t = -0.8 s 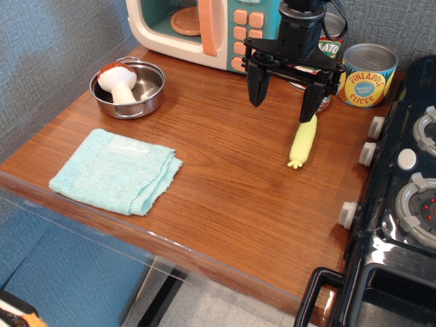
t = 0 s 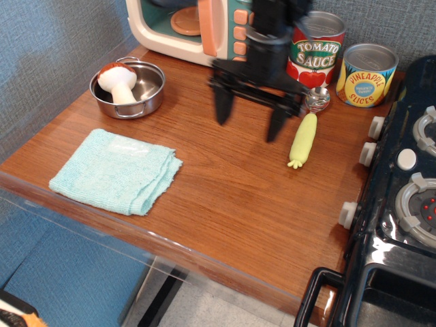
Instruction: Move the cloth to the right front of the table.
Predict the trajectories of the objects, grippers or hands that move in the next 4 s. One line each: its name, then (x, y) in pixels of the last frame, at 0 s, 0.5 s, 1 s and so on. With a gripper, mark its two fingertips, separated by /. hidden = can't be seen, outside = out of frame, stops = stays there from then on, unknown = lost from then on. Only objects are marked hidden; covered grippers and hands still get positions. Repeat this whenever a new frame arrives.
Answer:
light blue cloth: (116, 172) (116, 172) (116, 172) (116, 172) (116, 172) (187, 191) (257, 229) (265, 235) (266, 236)
black robot gripper: (221, 124)/(270, 141) (167, 144)/(214, 160) (113, 164)/(157, 179) (70, 181)/(111, 195) (72, 186)/(113, 201) (143, 197)/(185, 217) (208, 230)/(255, 258) (218, 223)/(271, 244) (228, 156)/(287, 173)

